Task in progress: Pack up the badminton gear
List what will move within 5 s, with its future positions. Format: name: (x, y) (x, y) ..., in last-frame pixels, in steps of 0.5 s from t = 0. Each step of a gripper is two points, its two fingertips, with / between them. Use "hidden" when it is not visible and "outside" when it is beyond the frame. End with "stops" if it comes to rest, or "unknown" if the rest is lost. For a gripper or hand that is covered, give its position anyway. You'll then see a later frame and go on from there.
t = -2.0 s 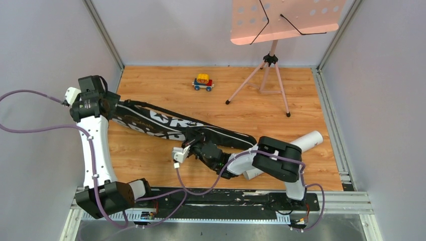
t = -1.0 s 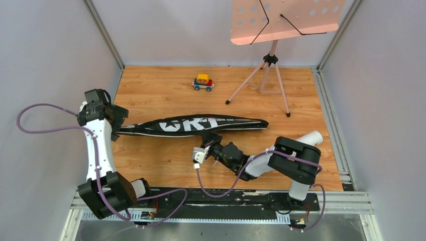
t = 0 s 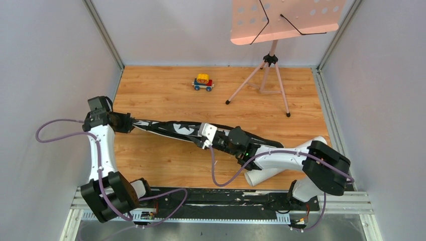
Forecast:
black racket bag: (205, 134) (208, 140) (207, 140) (206, 141) (204, 140) (205, 140) (205, 140) (205, 140) (205, 140) (207, 142) (209, 142)
white shuttlecock tube: (286, 160) (293, 171) (294, 173) (295, 174) (295, 174) (295, 175) (297, 175) (298, 176) stops
robot's left gripper: (137, 122)/(137, 122) (140, 122)/(140, 122) (142, 121)/(142, 121) (144, 122)/(144, 122) (142, 121)/(142, 121) (143, 122)/(143, 122) (144, 122)/(144, 122) (143, 121)/(143, 121) (143, 120)/(143, 120) (146, 123)/(146, 123) (146, 124)/(146, 124)
robot's right gripper: (185, 135)/(188, 127) (167, 141)/(167, 135) (158, 133)/(158, 127) (155, 131)/(156, 123) (151, 128)/(151, 121) (153, 125)/(153, 124) (156, 127)/(156, 124) (152, 131)/(151, 123) (151, 129)/(151, 126) (159, 131)/(159, 128) (162, 131)/(162, 129)

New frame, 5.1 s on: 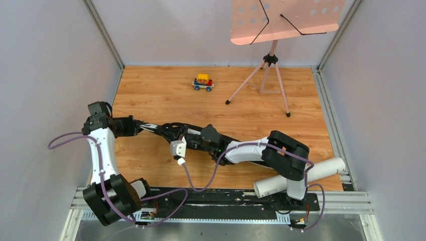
black racket bag: (209, 142) (209, 139) (209, 138) (210, 136) (210, 134) stops
white shuttlecock tube: (300, 177) (297, 173) (296, 169) stops
robot's left gripper: (146, 124)/(146, 124) (144, 121)/(144, 121) (144, 121)/(144, 121) (142, 118)/(142, 118) stops
robot's right gripper: (162, 132)/(163, 129) (157, 132)/(157, 123) (162, 136)/(161, 127) (164, 132)/(164, 114) (166, 130)/(165, 124) (161, 148)/(160, 141) (162, 142)/(162, 132) (152, 119)/(154, 114) (153, 122)/(154, 120) stops

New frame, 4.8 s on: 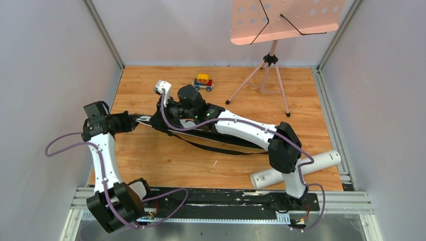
black racket bag: (209, 132) (210, 132) (210, 131) (211, 128) (212, 127) (213, 125) (211, 127) (208, 130) (203, 135) (201, 138) (201, 138)
robot's left gripper: (141, 116)/(141, 116) (141, 118)/(141, 118) (140, 118)/(140, 118) (141, 119)/(141, 119) (141, 121)/(141, 121) (141, 124)/(141, 124) (138, 123)/(138, 123) (137, 128)/(133, 112) (125, 126)/(123, 105) (137, 112)/(146, 99) (168, 120)/(180, 124)
robot's right gripper: (151, 119)/(151, 119) (165, 120)/(165, 119) (190, 119)/(191, 118) (222, 113)/(222, 113) (258, 108)/(258, 108) (298, 114)/(298, 114) (301, 116)/(302, 117) (287, 105)/(296, 112) (259, 111)/(274, 114) (252, 119)/(267, 121) (256, 125)/(269, 122)

